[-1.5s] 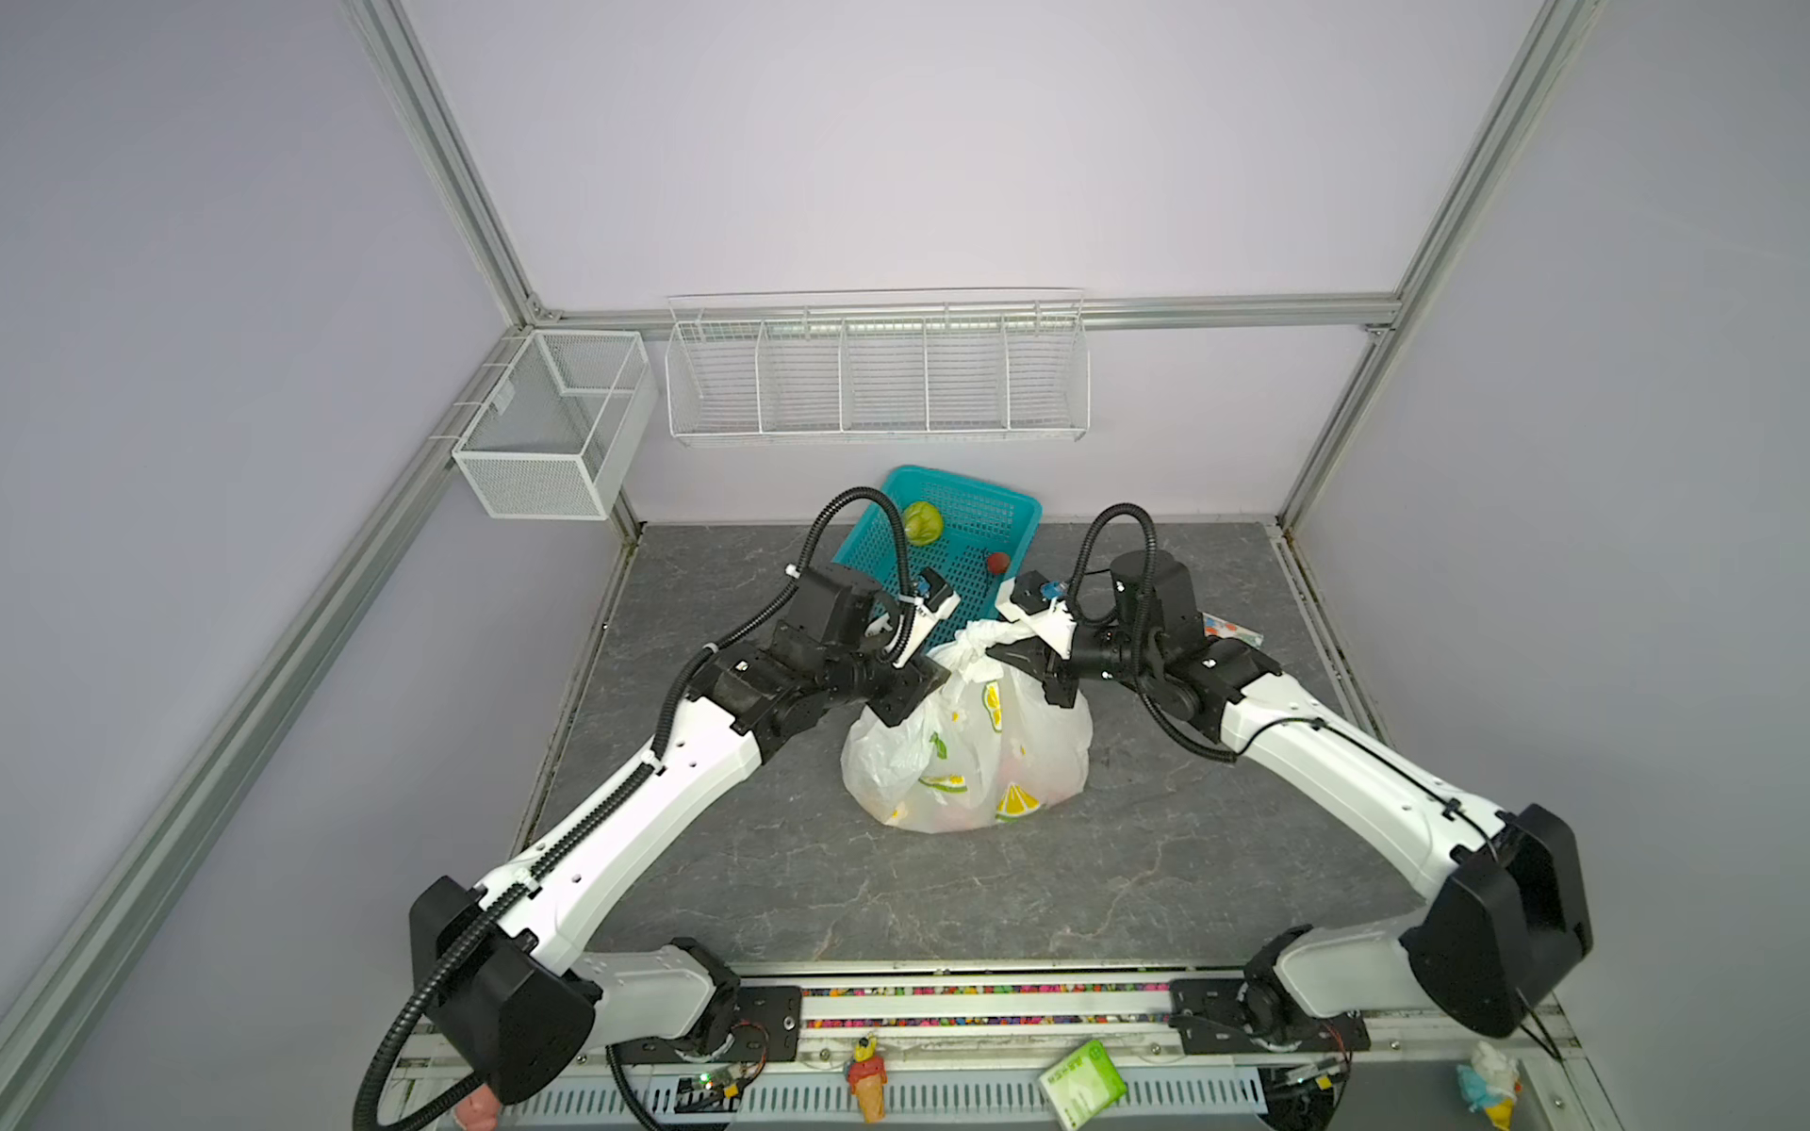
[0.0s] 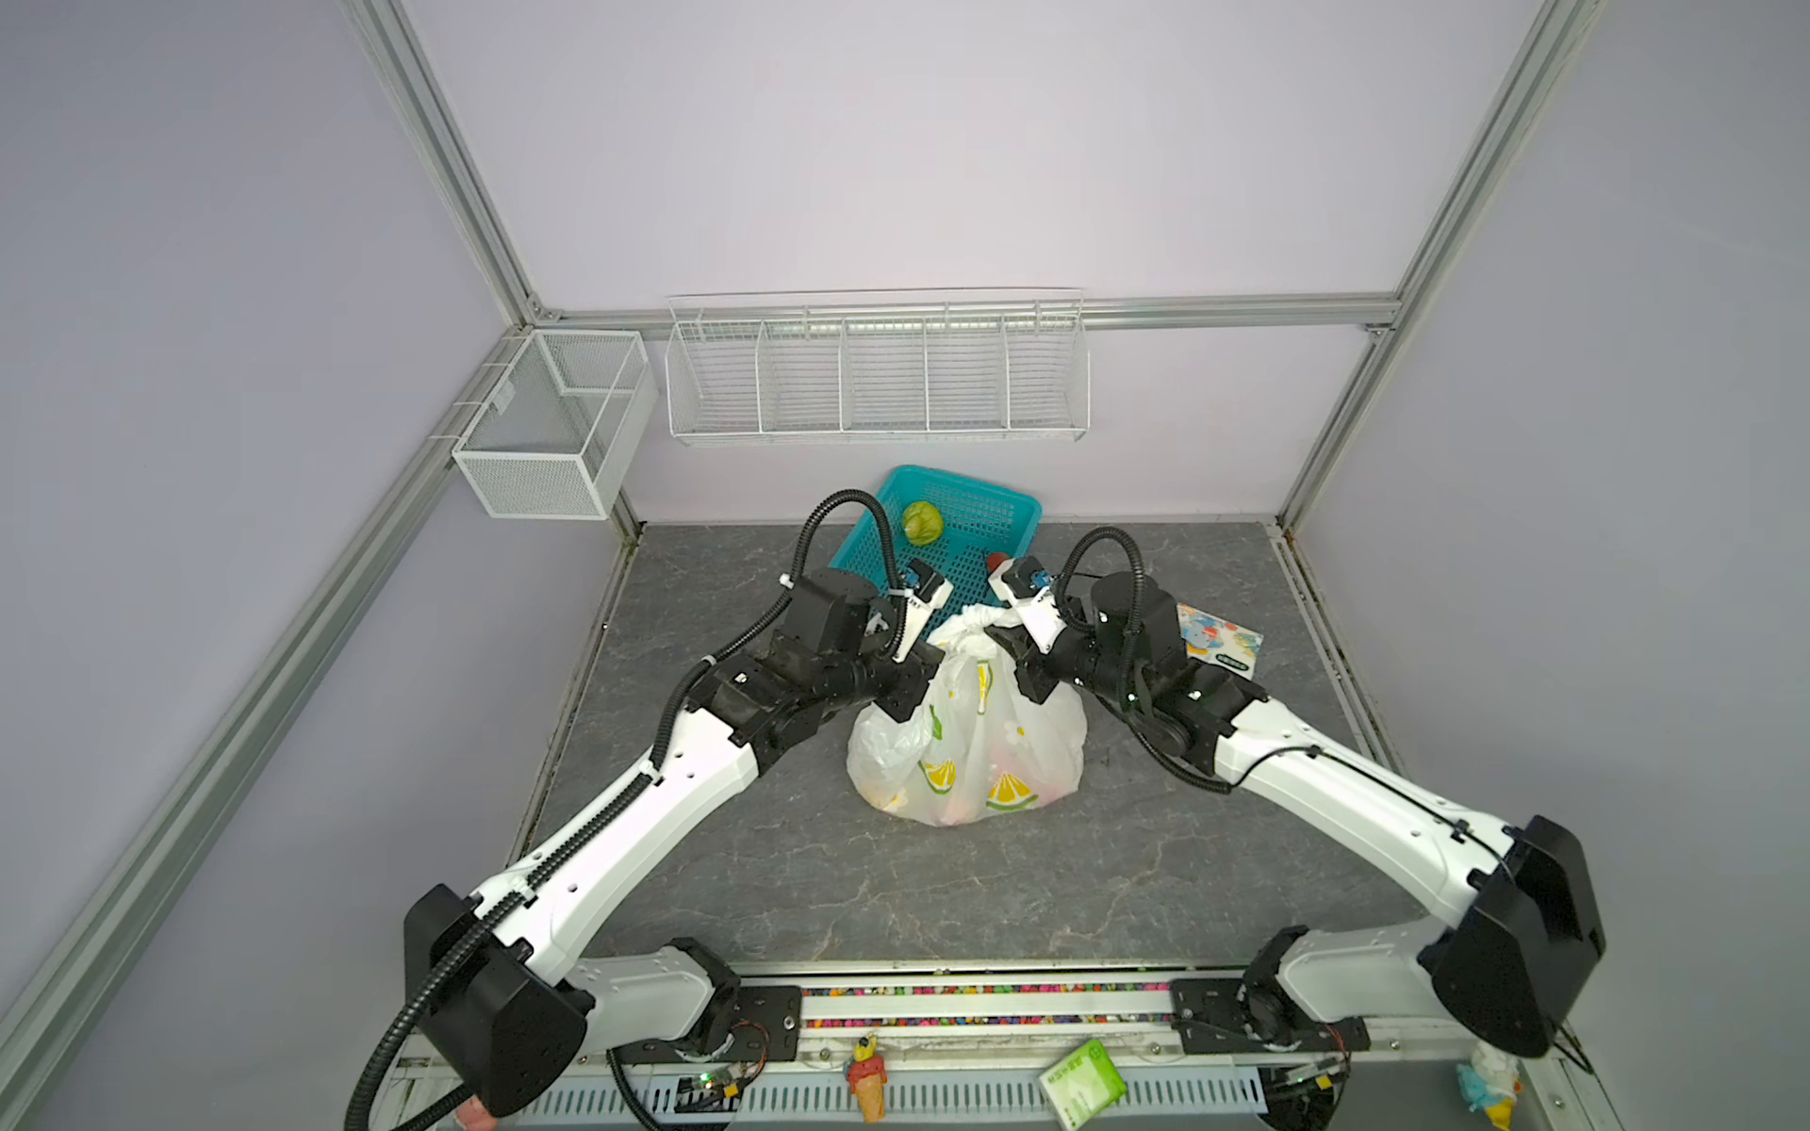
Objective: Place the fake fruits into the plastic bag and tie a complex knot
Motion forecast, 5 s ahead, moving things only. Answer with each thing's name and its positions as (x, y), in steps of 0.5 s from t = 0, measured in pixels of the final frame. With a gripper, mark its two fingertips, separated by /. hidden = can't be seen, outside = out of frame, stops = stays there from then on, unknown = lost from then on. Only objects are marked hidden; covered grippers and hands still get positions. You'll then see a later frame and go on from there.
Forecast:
robot's left gripper: (938, 654)/(940, 656) (947, 653)/(948, 655) (974, 662)/(976, 663) (943, 665)/(970, 682) (956, 687)/(960, 689) (969, 677)/(985, 687) (934, 678)/(966, 699) (889, 656)/(919, 671) (965, 676)/(967, 677) (954, 665)/(978, 680) (903, 663)/(924, 673)

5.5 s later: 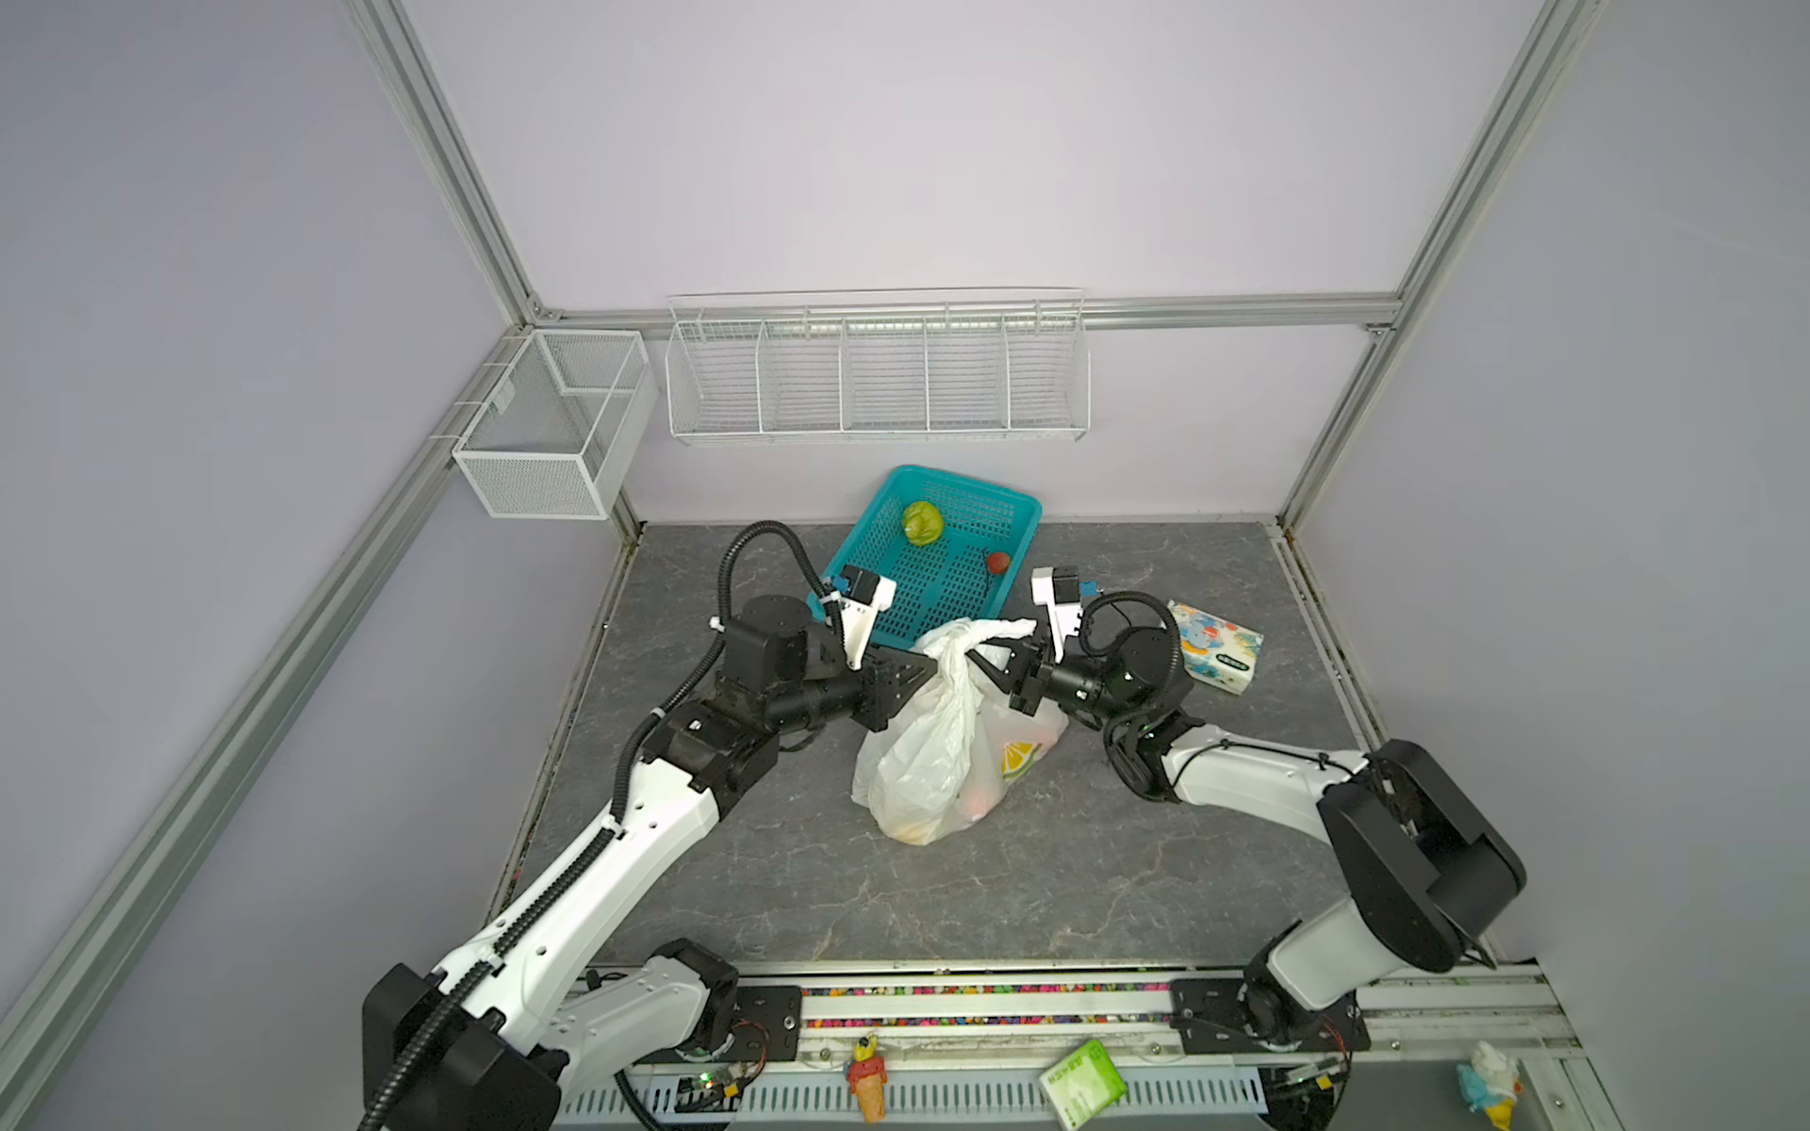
robot's left gripper: (925, 662)/(934, 666) (927, 660)/(941, 666) (928, 659)/(943, 665) (930, 656)/(942, 661) (930, 643)/(942, 647) (932, 641)/(933, 641) (911, 642)/(912, 642) (897, 649)/(899, 649) stops
robot's right gripper: (964, 638)/(964, 637) (964, 637)/(964, 636) (963, 633)/(963, 632) (962, 633)/(962, 633) (961, 634)/(962, 634) (960, 635)/(961, 634) (961, 640)/(963, 634) (960, 639)/(961, 638) (980, 666)/(1002, 635) (1004, 682)/(1023, 656) (985, 649)/(1005, 622)

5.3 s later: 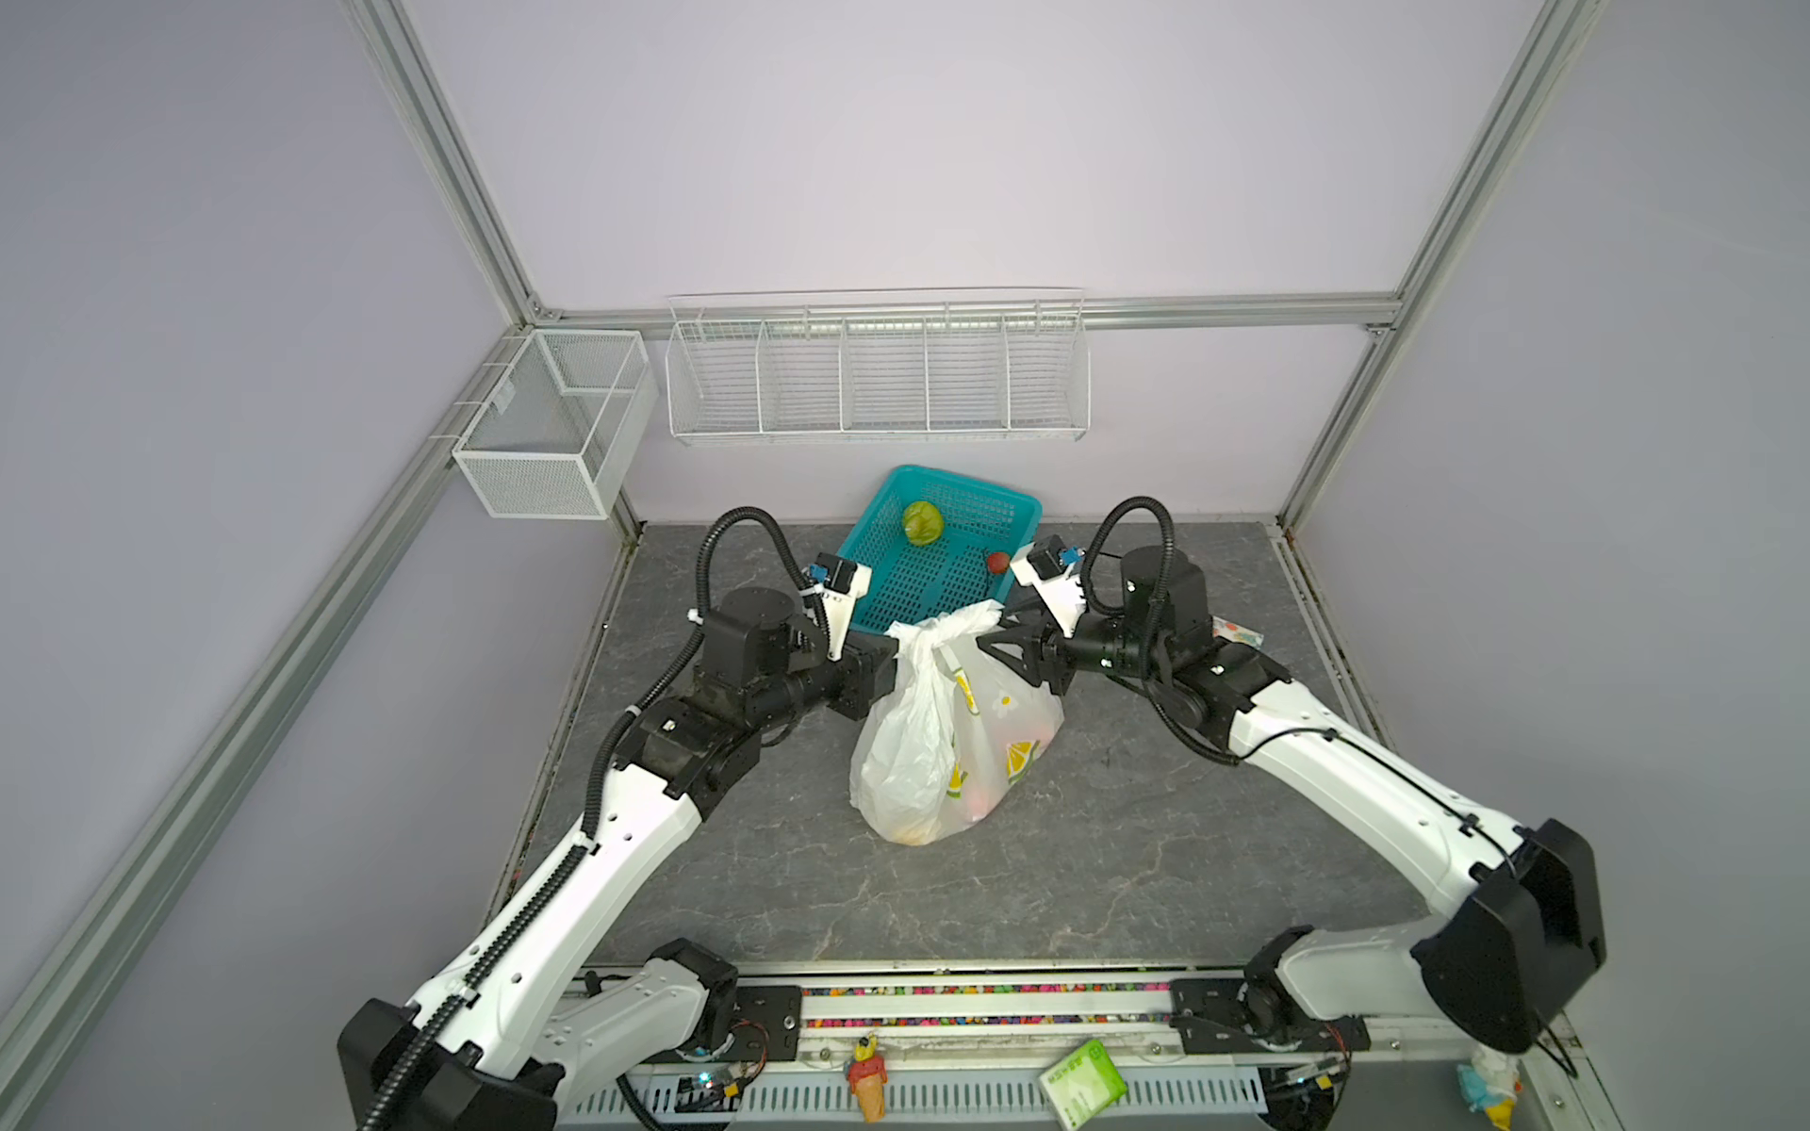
robot's left gripper: (893, 644)/(895, 644) (888, 641)/(890, 641) (879, 633)/(880, 633) (859, 645)/(862, 645) (851, 658)/(853, 659) (849, 652)/(880, 674) (882, 653)/(906, 676) (901, 661)/(905, 665) (899, 656)/(901, 657) (861, 664)/(863, 665) (842, 672)/(844, 673)
robot's right gripper: (980, 639)/(995, 616) (993, 640)/(994, 639) (1019, 654)/(1021, 653) (1047, 679)/(1048, 678) (1058, 707)/(1059, 706) (1052, 706)/(1053, 705) (1049, 704)/(1057, 699) (1033, 710)/(1059, 690) (1028, 704)/(1039, 695) (1058, 715)/(1060, 714) (1078, 730)/(1080, 730)

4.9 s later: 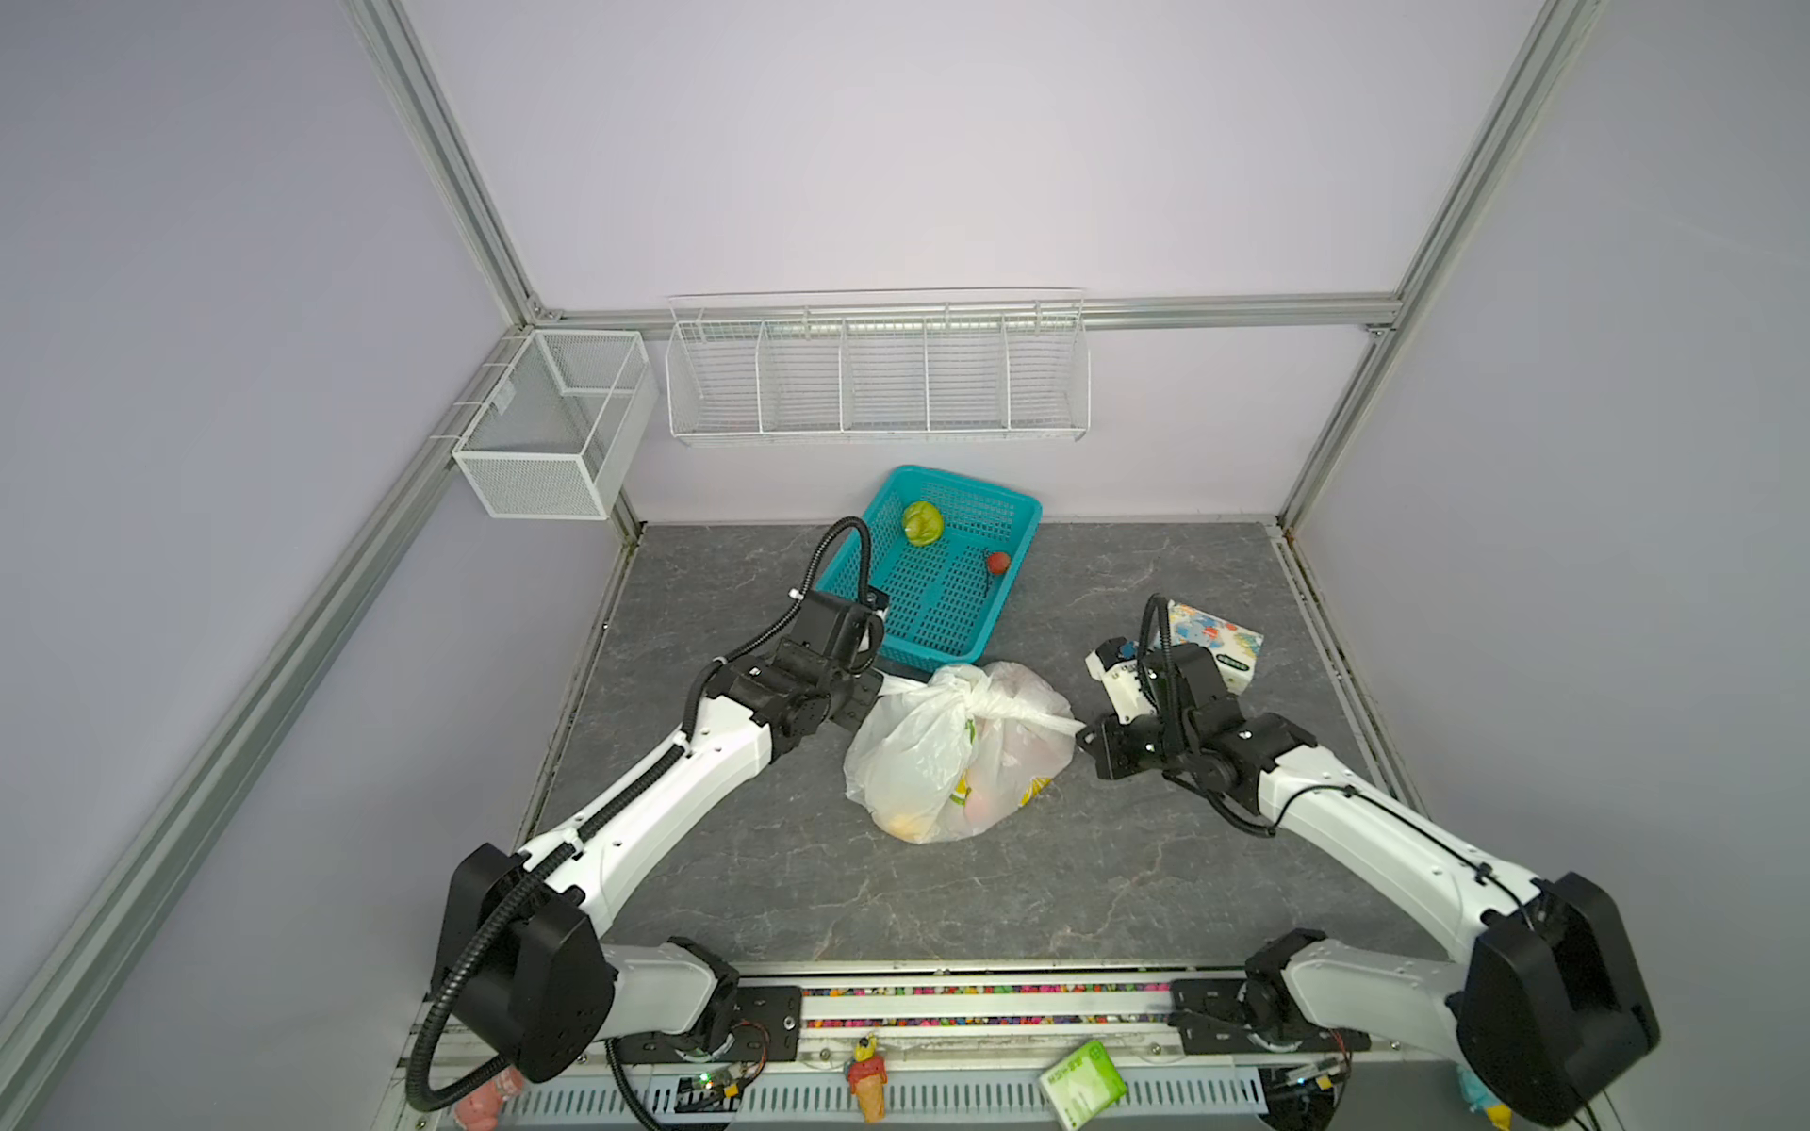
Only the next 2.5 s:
robot's left gripper: (845, 673)/(846, 675) (839, 679)/(840, 680) (774, 629)/(855, 644) (665, 687)/(740, 667) (675, 679)/(746, 664) (673, 673)/(744, 657)
robot's right gripper: (1080, 732)/(1082, 731) (1076, 730)/(1083, 728) (1108, 687)/(1175, 673) (1188, 690)/(1253, 697) (1197, 671)/(1259, 678) (1193, 667)/(1254, 674)

